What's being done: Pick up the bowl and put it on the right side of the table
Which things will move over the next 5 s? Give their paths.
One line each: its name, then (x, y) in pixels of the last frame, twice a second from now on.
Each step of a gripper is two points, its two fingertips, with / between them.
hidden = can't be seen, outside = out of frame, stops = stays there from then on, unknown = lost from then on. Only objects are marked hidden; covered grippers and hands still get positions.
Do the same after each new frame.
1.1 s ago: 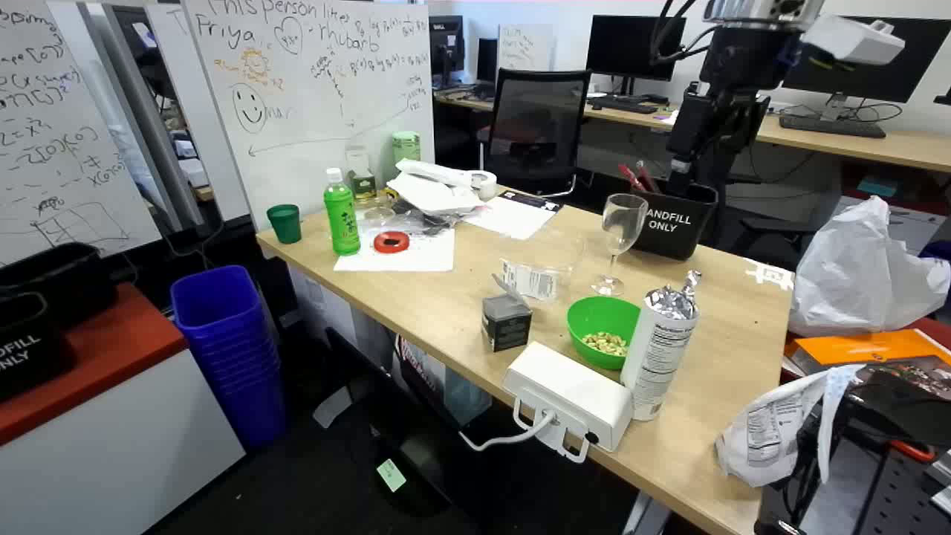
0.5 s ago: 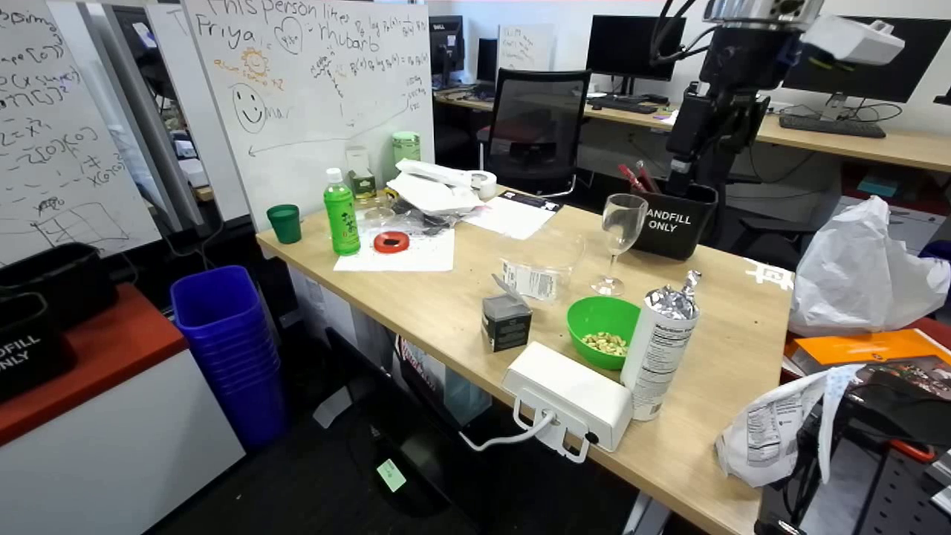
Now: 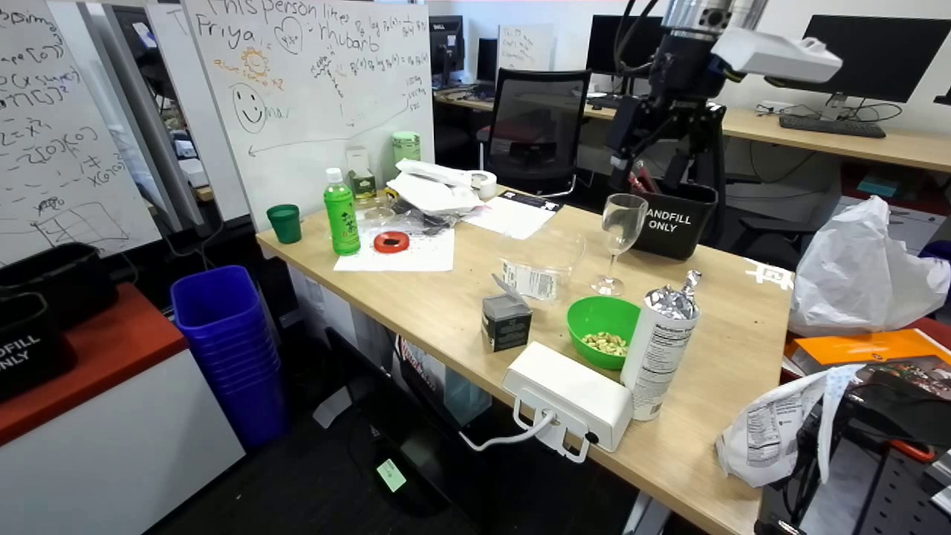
clear plastic bowl: (539, 265) (539, 265) (539, 265) (539, 265) (539, 265) (539, 265) (539, 265) (538, 264) (535, 260) (527, 249) (517, 208)
gripper: (667, 183)/(619, 186) (623, 199)/(571, 193) (608, 213)/(558, 206) (611, 224)/(561, 215) (607, 261)/(561, 244) (593, 269)/(553, 249) (588, 274)/(552, 253) (579, 273)/(559, 261) (571, 270)/(568, 268) (559, 256)/(556, 254) (541, 222)/(537, 220)

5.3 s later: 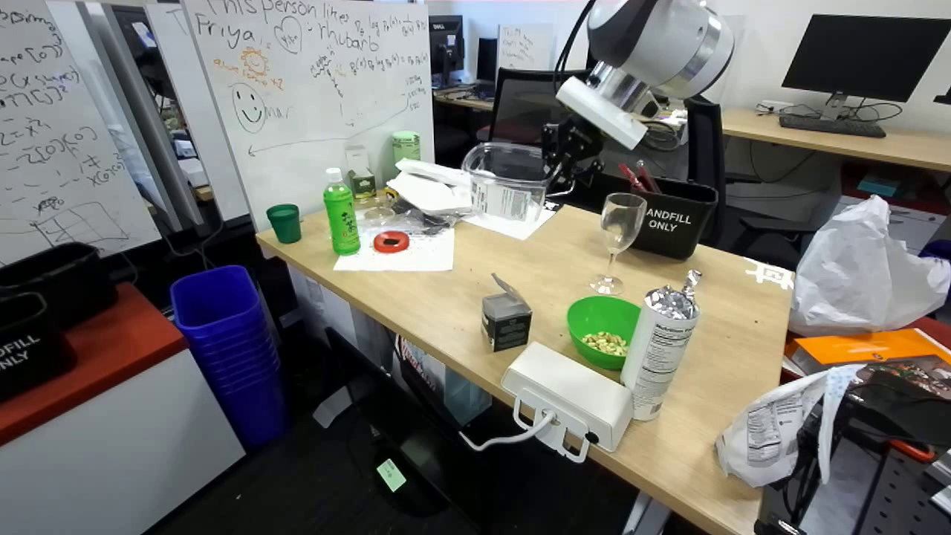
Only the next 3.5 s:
clear plastic bowl: (510, 181) (557, 129) (651, 120) (707, 207) (729, 276) (723, 289) (716, 288) (715, 288)
gripper: (548, 189)/(545, 186) (604, 131)/(601, 127) (696, 120)/(692, 117) (751, 189)/(747, 187) (752, 288)/(750, 285) (728, 295)/(727, 292) (715, 260)/(706, 244) (707, 198)/(688, 169)

